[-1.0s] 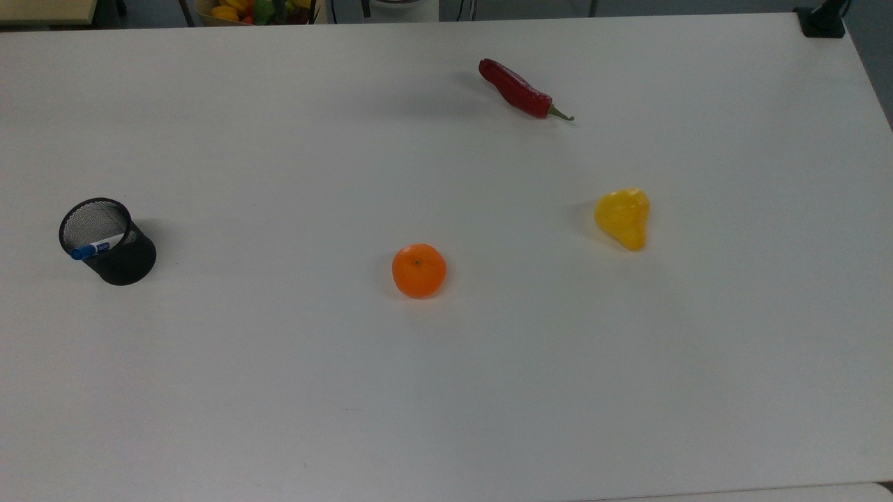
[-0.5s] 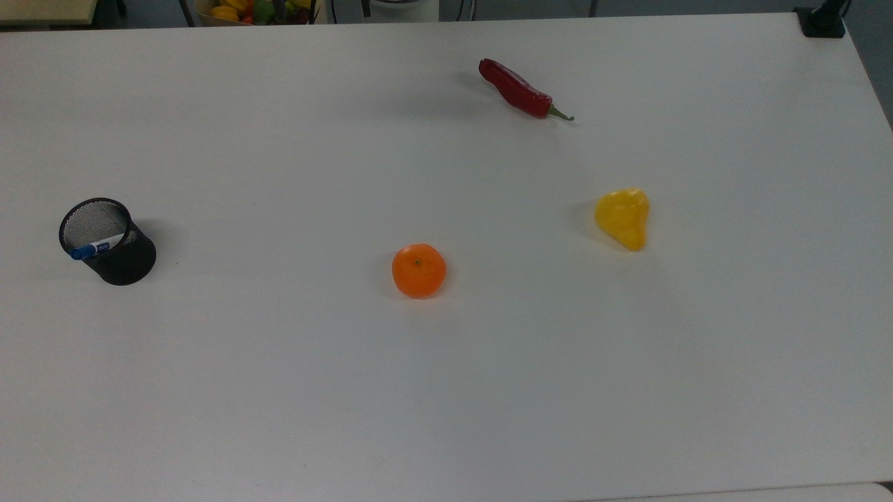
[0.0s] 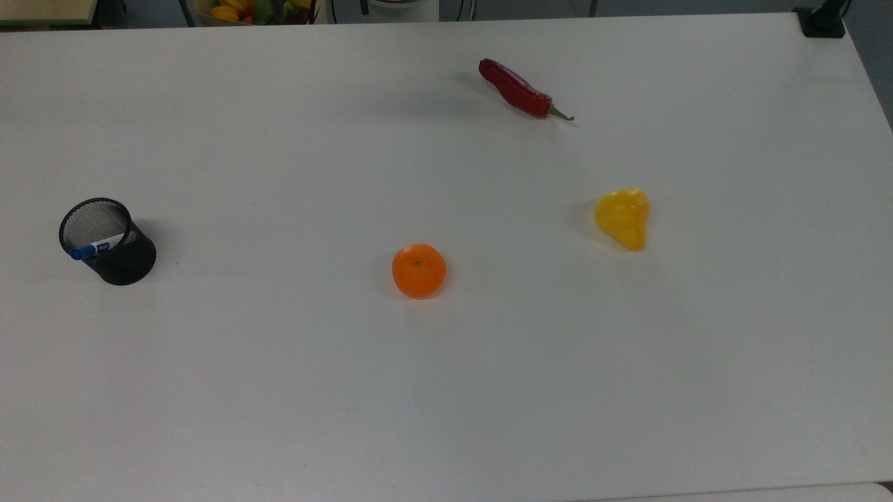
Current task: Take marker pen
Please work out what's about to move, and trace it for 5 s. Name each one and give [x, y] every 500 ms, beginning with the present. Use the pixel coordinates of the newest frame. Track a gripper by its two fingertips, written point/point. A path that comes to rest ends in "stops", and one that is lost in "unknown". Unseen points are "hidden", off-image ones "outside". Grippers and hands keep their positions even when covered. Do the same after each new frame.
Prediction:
blue and white marker pen: [103, 244] [103, 244] [103, 244] [103, 244] [103, 244] [103, 244] [103, 244] [103, 244] [99, 243] [49, 222] [28, 169]
gripper: [282, 17]/[359, 14] [274, 17]/[351, 14] [212, 51]/[292, 55] [91, 90]/[171, 107] [39, 155]/[112, 179] [36, 206]/[95, 228] [50, 239]/[97, 257] [70, 260]/[90, 268] [70, 262]/[83, 267] [8, 226]/[23, 233] outside

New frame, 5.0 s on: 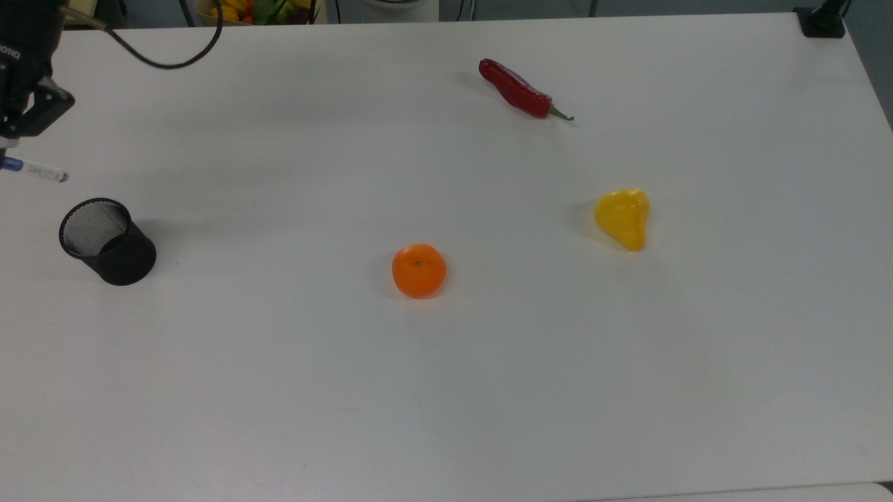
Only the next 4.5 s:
blue and white marker pen: [28, 167] [136, 108] [272, 74] [375, 98] [422, 137] [442, 167] [444, 181] [438, 191] stops
gripper: outside [79, 105]/[95, 109] [247, 93]/[263, 94] [361, 134]/[376, 133] [419, 177]/[432, 176] [445, 212]/[457, 212] [442, 221]/[460, 220] [420, 216]/[481, 211] [374, 145]/[443, 144] [325, 22]/[398, 26]

